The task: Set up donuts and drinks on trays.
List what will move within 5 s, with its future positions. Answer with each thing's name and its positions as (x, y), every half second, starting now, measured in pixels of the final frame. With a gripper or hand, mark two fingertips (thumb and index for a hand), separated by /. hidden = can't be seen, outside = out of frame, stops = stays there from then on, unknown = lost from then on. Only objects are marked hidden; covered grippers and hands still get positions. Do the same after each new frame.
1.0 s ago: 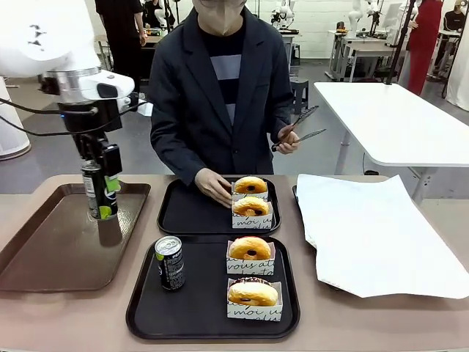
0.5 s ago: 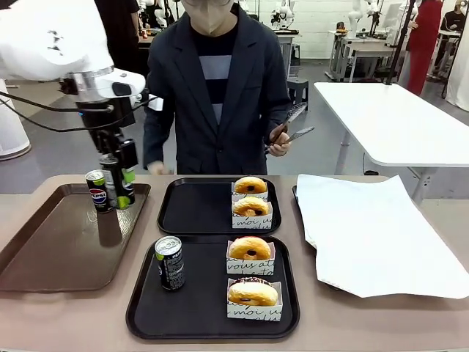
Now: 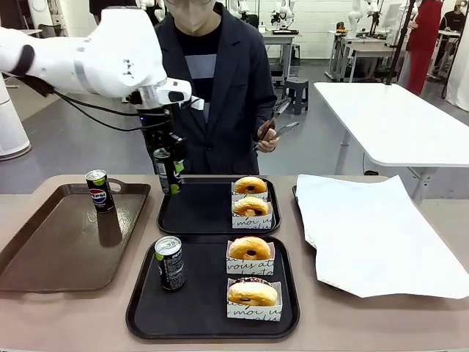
black and green soda can: (168, 172) (179, 175) (177, 180) (177, 185) stops
metal serving tongs: (276, 126) (270, 128) (280, 130) (287, 131) (289, 132) stops
hand on the right: (259, 133)/(264, 139) (255, 135)/(260, 142) (265, 137)/(270, 143) (271, 138)/(277, 145) (273, 138)/(279, 145) (275, 139)/(280, 146) (276, 139)/(281, 147) (276, 139)/(281, 147) stops
robot's left gripper: (181, 170)/(168, 164) (190, 175)/(178, 167) (189, 182)/(177, 175) (187, 185)/(175, 178) (187, 186)/(175, 180) (192, 184)/(175, 175) (190, 174)/(168, 164) (177, 174)/(152, 165) (180, 175)/(156, 167) (166, 168)/(140, 161) (106, 176)/(76, 172)

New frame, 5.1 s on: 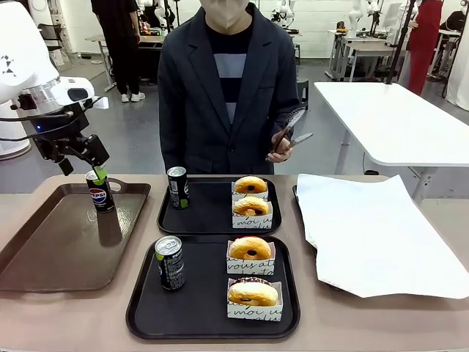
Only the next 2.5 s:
robot's left gripper: (103, 178)/(72, 174) (108, 176)/(77, 172) (63, 164)/(39, 177) (20, 166)/(10, 192) (8, 167)/(10, 198) (2, 175)/(5, 205)

